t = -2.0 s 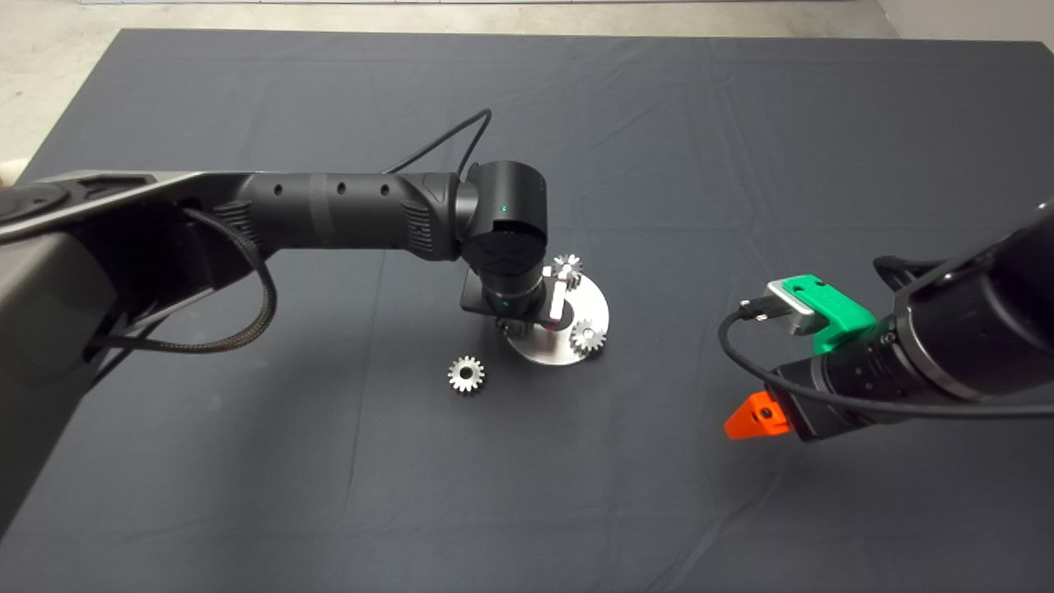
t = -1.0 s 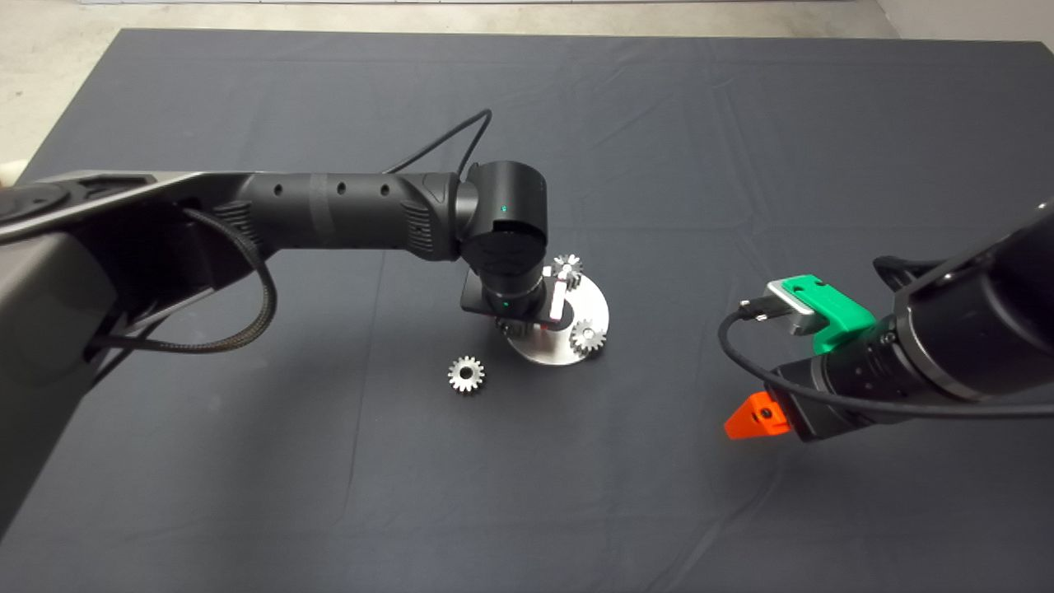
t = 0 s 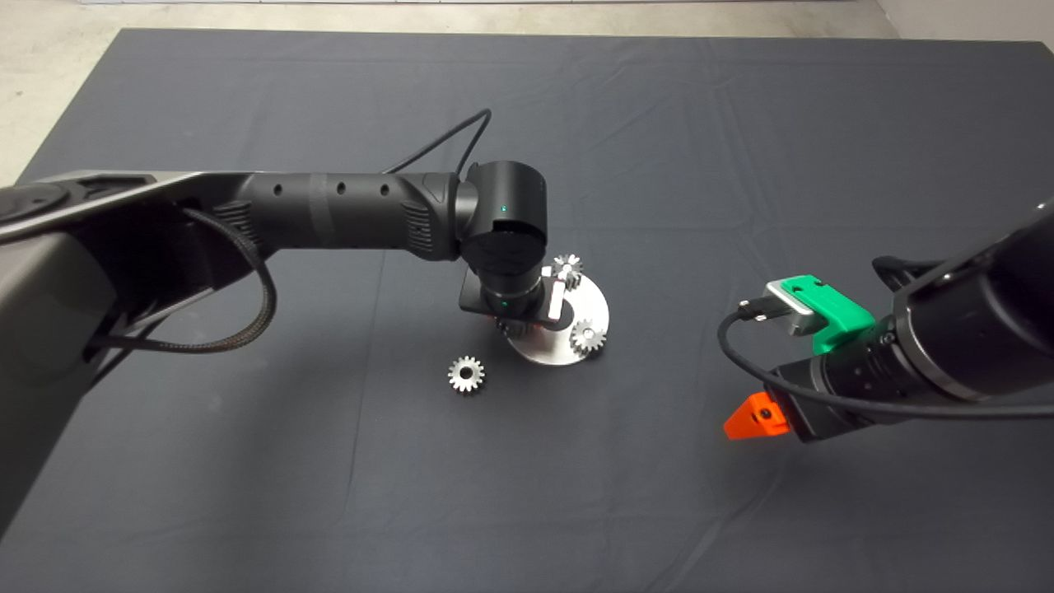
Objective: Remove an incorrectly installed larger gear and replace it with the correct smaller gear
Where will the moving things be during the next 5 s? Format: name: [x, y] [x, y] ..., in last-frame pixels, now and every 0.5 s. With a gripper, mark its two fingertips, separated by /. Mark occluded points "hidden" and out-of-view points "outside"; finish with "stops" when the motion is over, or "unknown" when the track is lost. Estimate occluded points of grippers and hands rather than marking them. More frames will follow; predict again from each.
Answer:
larger metal gear: [514, 320] [514, 319] [514, 318] [511, 295] [497, 290] [391, 295] [406, 312] [416, 333] [422, 336] stops
robot's left gripper: [505, 317]/[537, 321] [505, 317]/[536, 321] [505, 315]/[535, 319] [503, 288]/[535, 292] [484, 287]/[517, 290] [377, 293]/[411, 293] [394, 329]/[427, 329] [410, 338]/[443, 339] [409, 333]/[444, 335] [398, 314]/[432, 315] [422, 317]/[455, 319]

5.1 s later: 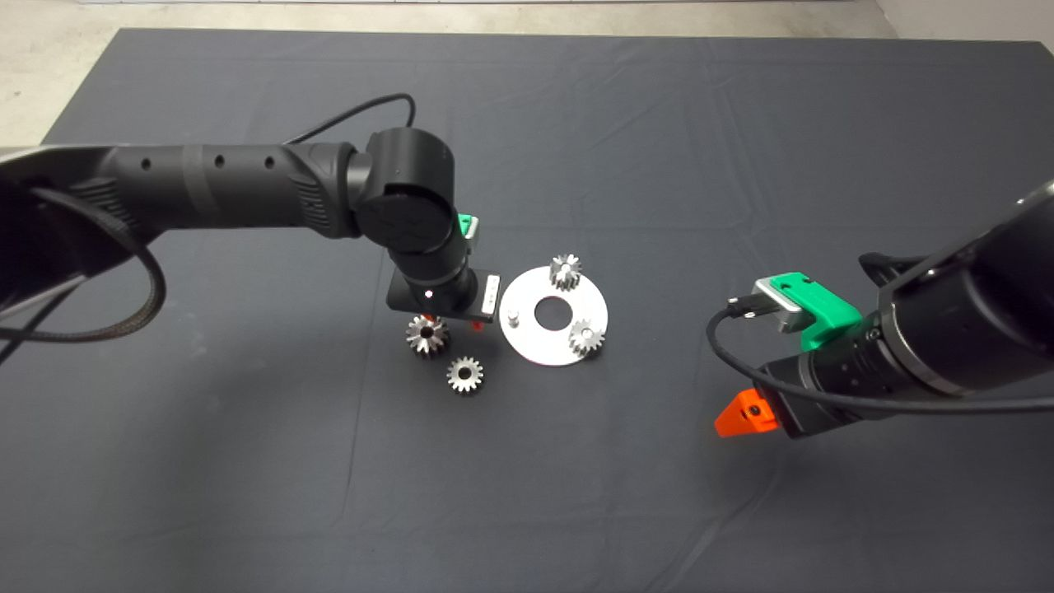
robot's left gripper: [441, 320]/[474, 323] [430, 301]/[466, 302] [427, 342]/[469, 343] [426, 360]/[476, 361] [423, 361]/[483, 363] [422, 368]/[489, 370] [429, 409]/[494, 410] [434, 388]/[498, 386] [445, 384]/[506, 381] stops
robot's right gripper: [732, 430]/[818, 408] [731, 426]/[817, 404] [729, 421]/[815, 400] [723, 421]/[808, 398] [717, 424]/[802, 398] stops

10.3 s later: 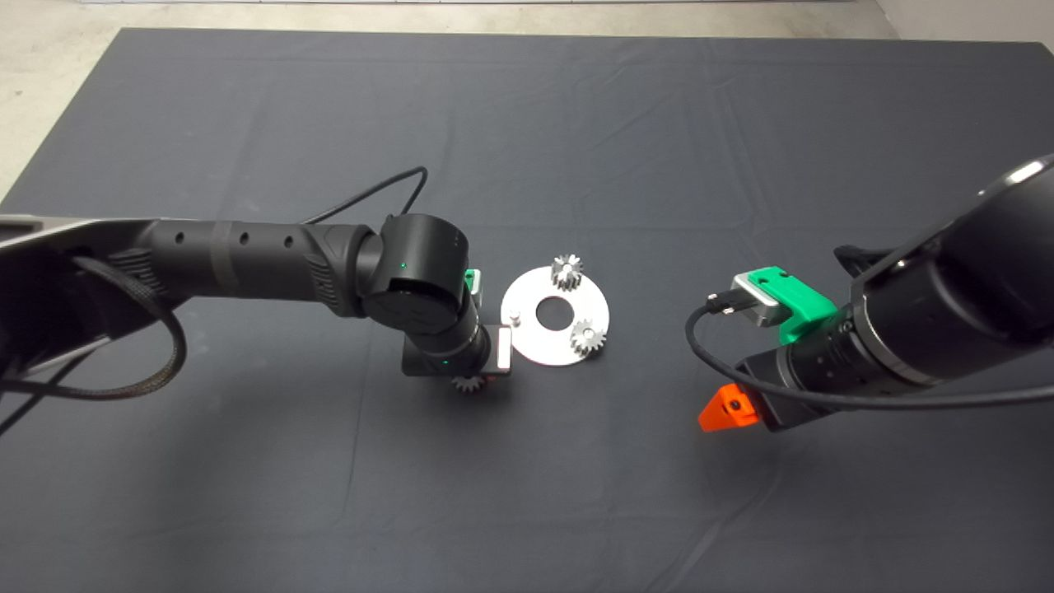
smaller metal gear: [469, 376] [469, 376] [469, 376] [469, 376] [469, 377] [469, 376] [466, 356] [506, 342] [519, 334] [521, 321] [519, 309]
robot's left gripper: [461, 373]/[491, 372] [462, 373]/[490, 372] [463, 373]/[488, 372] [464, 373]/[486, 372] [466, 373]/[484, 373] [466, 377]/[484, 377] [463, 354]/[482, 354] [496, 337]/[516, 338] [517, 333]/[536, 334] [516, 314]/[535, 315] [511, 294]/[528, 295]

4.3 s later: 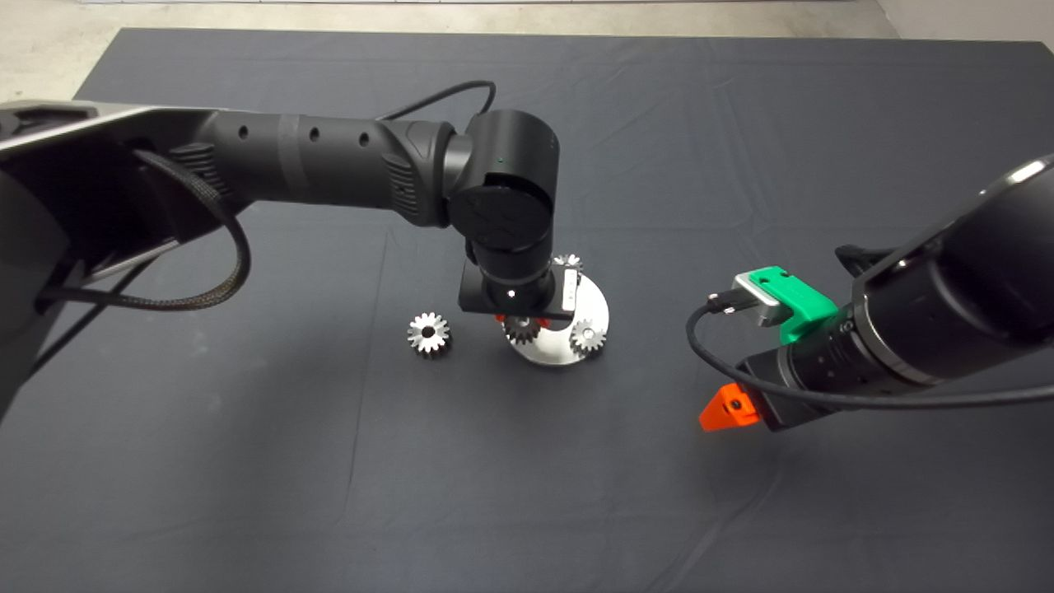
smaller metal gear: [522, 324] [520, 313] [517, 301] [517, 312] [517, 324] [517, 320] stops
robot's left gripper: [519, 322]/[537, 323] [510, 296]/[528, 298] [512, 295]/[530, 296] [516, 304]/[534, 305] [514, 319]/[531, 320] [513, 313]/[531, 314] stops

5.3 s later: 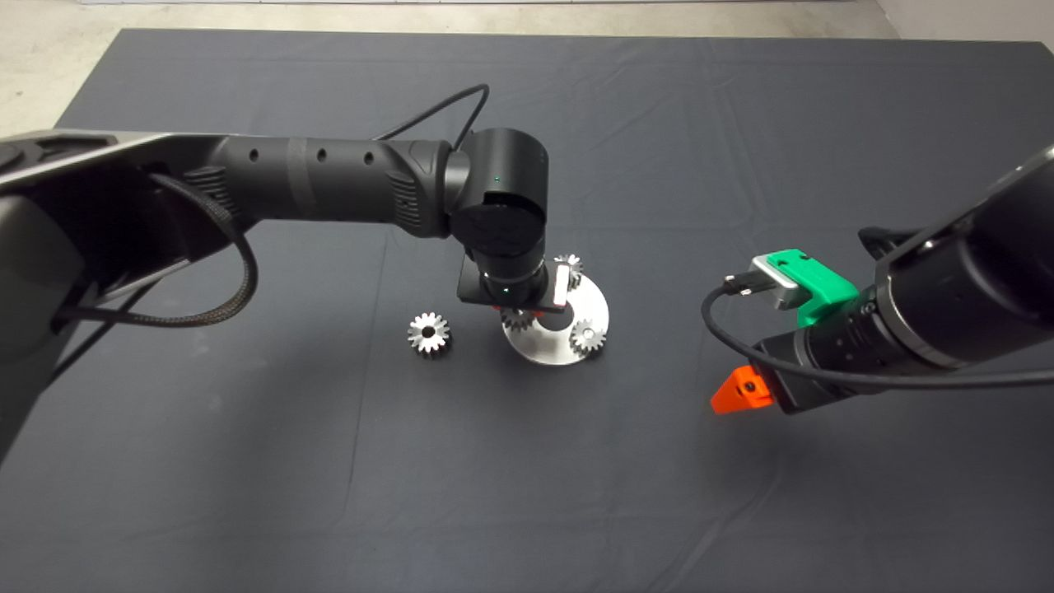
smaller metal gear: [517, 315] [517, 319] [516, 324] [515, 327] [508, 319] [499, 314] [471, 362] [407, 401] [438, 367] [480, 356] [478, 351]
robot's left gripper: [514, 307]/[531, 309] [514, 307]/[531, 309] [514, 309]/[532, 311] [513, 327]/[531, 328] [505, 334]/[524, 336] [494, 306]/[515, 308] [473, 353]/[495, 354] [401, 403]/[425, 402] [428, 364]/[451, 364] [471, 351]/[494, 352] [477, 341]/[499, 342]
robot's right gripper: [728, 408]/[815, 385] [728, 408]/[815, 385] [728, 408]/[815, 385] [728, 408]/[815, 385] [728, 408]/[815, 385] [728, 408]/[814, 385] [725, 412]/[812, 391] [693, 457]/[775, 431] [700, 445]/[783, 422] [700, 436]/[783, 415] [698, 421]/[781, 402]

